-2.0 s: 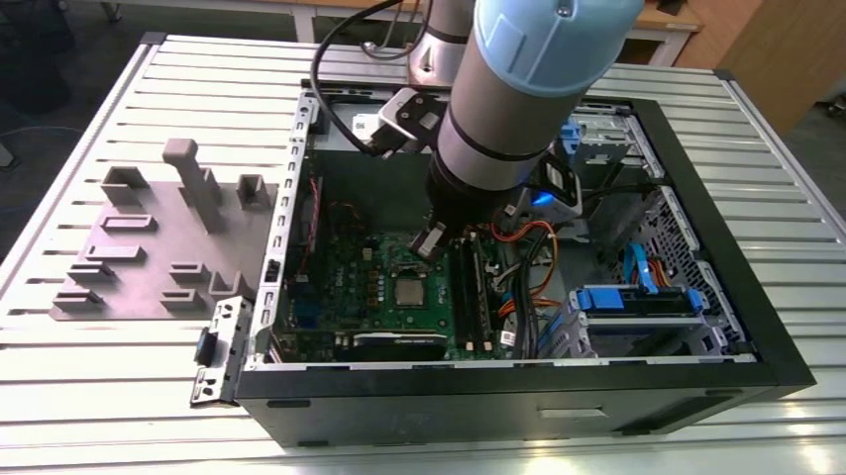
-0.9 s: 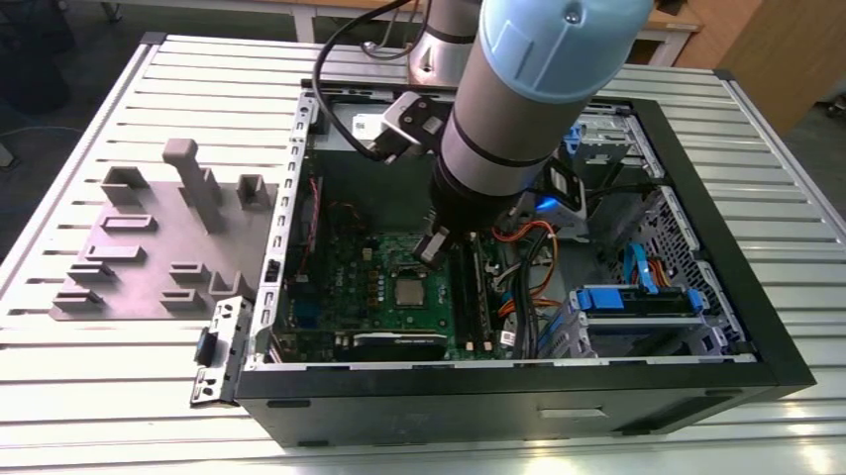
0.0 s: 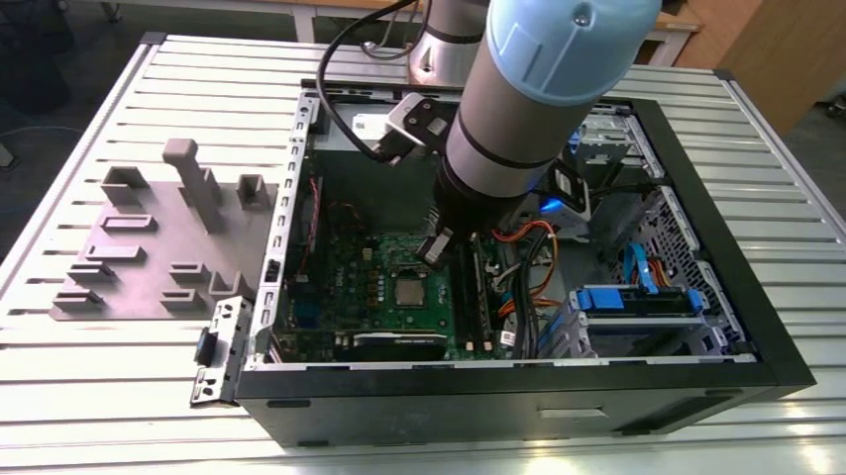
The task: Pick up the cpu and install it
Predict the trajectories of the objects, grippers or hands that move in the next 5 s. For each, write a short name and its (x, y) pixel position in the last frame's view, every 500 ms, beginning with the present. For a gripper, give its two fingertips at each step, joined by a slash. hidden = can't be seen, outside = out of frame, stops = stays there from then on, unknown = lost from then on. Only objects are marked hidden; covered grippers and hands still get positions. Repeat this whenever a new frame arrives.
metal CPU socket load plate: (410, 261) (410, 261) (410, 261) (410, 261) (410, 262) (410, 262) (410, 264) (410, 266) (410, 282) (410, 293) (410, 293)

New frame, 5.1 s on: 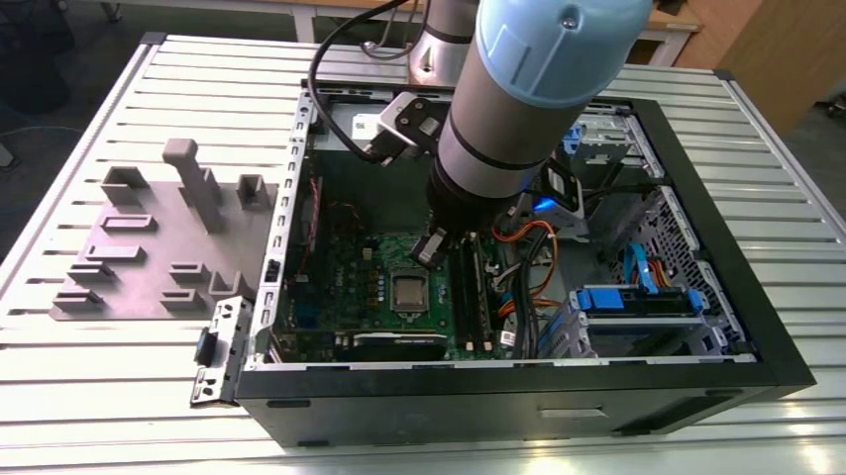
gripper: (445, 252)/(445, 252) (439, 252)/(439, 253) (434, 260)/(434, 260) stops

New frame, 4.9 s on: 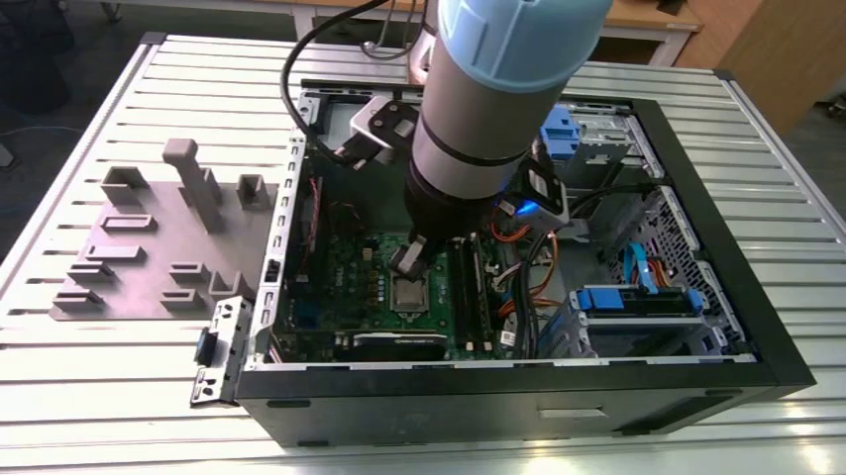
gripper: (430, 264)/(429, 265) (443, 264)/(443, 265) (447, 262)/(446, 262) (448, 257)/(447, 257) (448, 257)/(447, 257) (448, 257)/(447, 257) (449, 257)/(448, 257) (454, 257)/(454, 257) (457, 256)/(457, 257) stops

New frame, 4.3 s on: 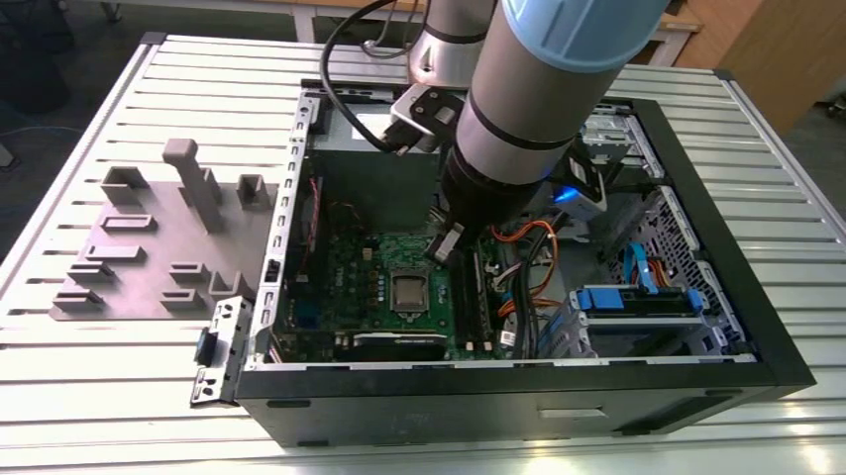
gripper: (459, 255)/(458, 255) (459, 251)/(459, 251) (459, 251)/(459, 251) (459, 251)/(459, 251) (459, 251)/(459, 251) (459, 247)/(458, 247) (458, 237)/(458, 237) (458, 238)/(458, 238) (458, 234)/(457, 234) stops

